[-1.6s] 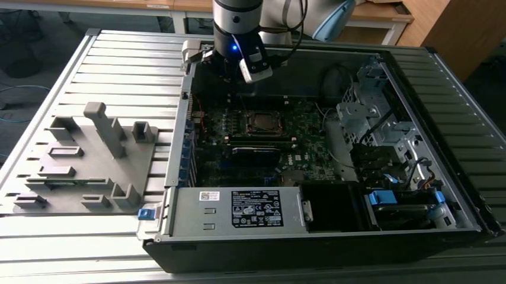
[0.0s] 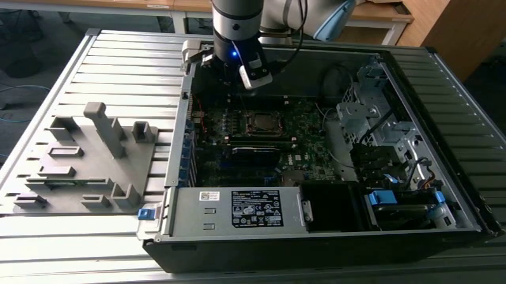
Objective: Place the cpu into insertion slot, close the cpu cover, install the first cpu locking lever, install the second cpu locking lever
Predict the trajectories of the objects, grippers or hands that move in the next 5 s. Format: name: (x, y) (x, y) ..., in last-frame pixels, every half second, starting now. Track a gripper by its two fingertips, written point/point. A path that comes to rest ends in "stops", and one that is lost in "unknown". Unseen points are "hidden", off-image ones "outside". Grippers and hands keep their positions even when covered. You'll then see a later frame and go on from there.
metal cpu locking lever: (243, 103) (243, 103) (243, 102) (244, 102) (247, 102) (251, 103) (255, 103) (259, 104) stops
gripper: (235, 93)/(235, 93) (235, 93)/(235, 93) (235, 93)/(235, 93) (237, 93)/(236, 93) (242, 94)/(241, 94) (248, 94)/(248, 94) (255, 94)/(254, 94) (258, 94)/(257, 94) stops

